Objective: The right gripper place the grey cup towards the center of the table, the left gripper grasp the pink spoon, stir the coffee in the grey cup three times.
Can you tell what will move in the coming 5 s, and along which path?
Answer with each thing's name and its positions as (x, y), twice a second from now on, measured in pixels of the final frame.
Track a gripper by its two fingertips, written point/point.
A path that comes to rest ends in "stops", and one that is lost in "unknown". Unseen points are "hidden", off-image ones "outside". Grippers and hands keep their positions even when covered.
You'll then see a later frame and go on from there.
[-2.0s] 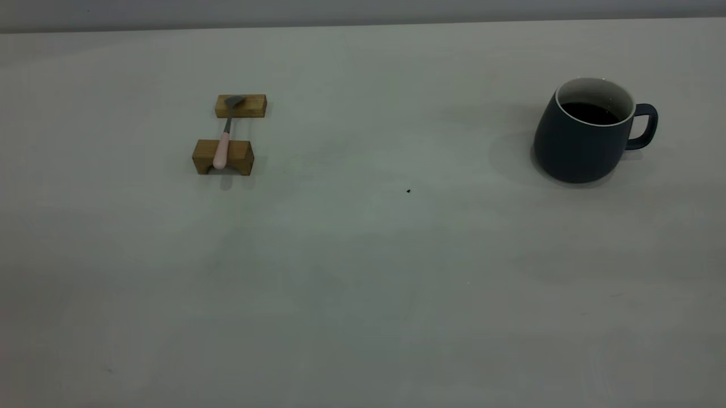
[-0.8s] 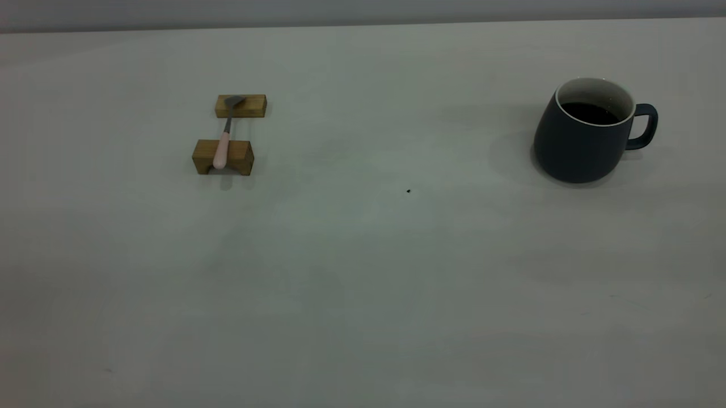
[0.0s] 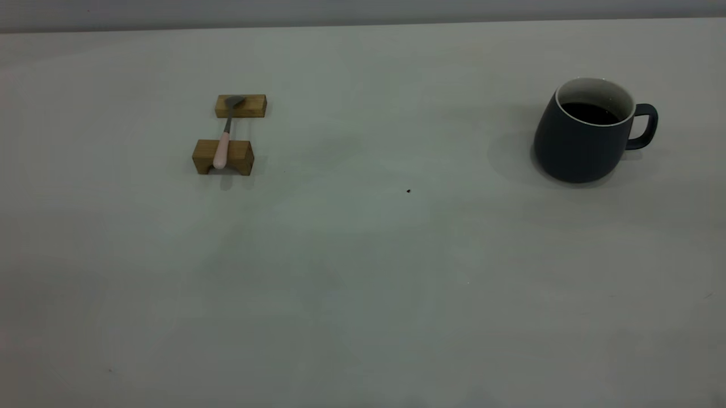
dark grey coffee cup: (589, 130) (589, 130) (589, 130) (589, 130) (589, 130) (572, 129) (518, 125) (439, 123) (395, 125) (383, 126) (383, 126)
robot's right gripper: outside outside (684, 71)/(717, 42) (661, 102)/(666, 70) (655, 124)/(659, 92) (634, 134)/(639, 102) (569, 136)/(571, 103) (471, 138)/(475, 106) (420, 139)/(423, 106) (420, 79)/(436, 57) outside

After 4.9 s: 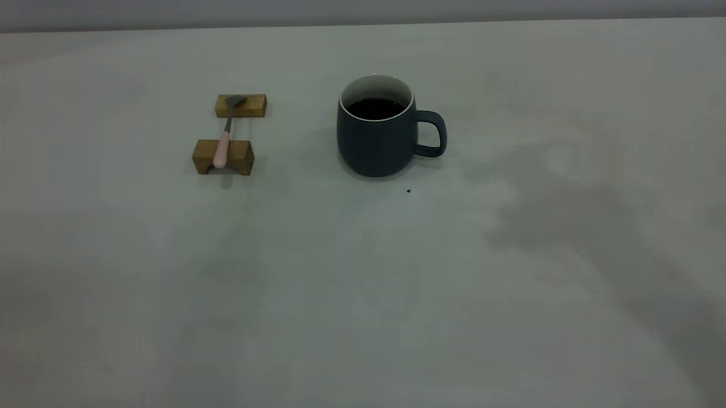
robot's left gripper: outside outside outside outside outside outside outside outside (109, 118)/(167, 120) (174, 131)/(225, 132) (184, 153)/(234, 152)

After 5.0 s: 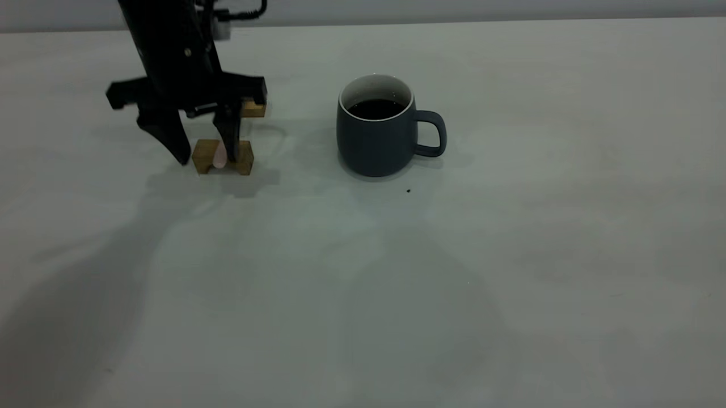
pink-handled spoon: (227, 133) (227, 133) (226, 133) (224, 132) (224, 114) (269, 65) (321, 31) hidden (396, 17) (394, 33) (391, 56)
robot's left gripper: (185, 156)/(235, 156) (194, 173)/(242, 172) (209, 174)/(254, 171) (216, 181)/(234, 180) (221, 161)/(233, 160) (271, 105)/(284, 101) (392, 10)/outside outside outside outside (444, 46)/(443, 40)

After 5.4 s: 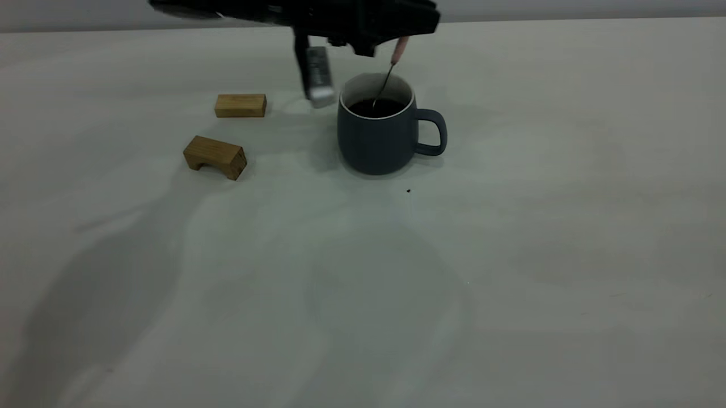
dark grey coffee cup: (383, 125) (383, 124) (381, 126) (379, 128) (373, 134) (372, 134) (363, 136) stops
pink-handled spoon: (389, 73) (392, 90) (386, 86) (399, 91) (370, 103) (370, 106) (368, 115) (374, 115) stops
robot's left gripper: (439, 23)/(436, 17) (460, 48)/(459, 42) (419, 47)/(418, 41) (454, 48)/(454, 41) (413, 64)/(413, 58) (422, 77)/(423, 69) (421, 95)/(423, 88) (417, 109)/(423, 85) (418, 47)/(432, 5) outside outside

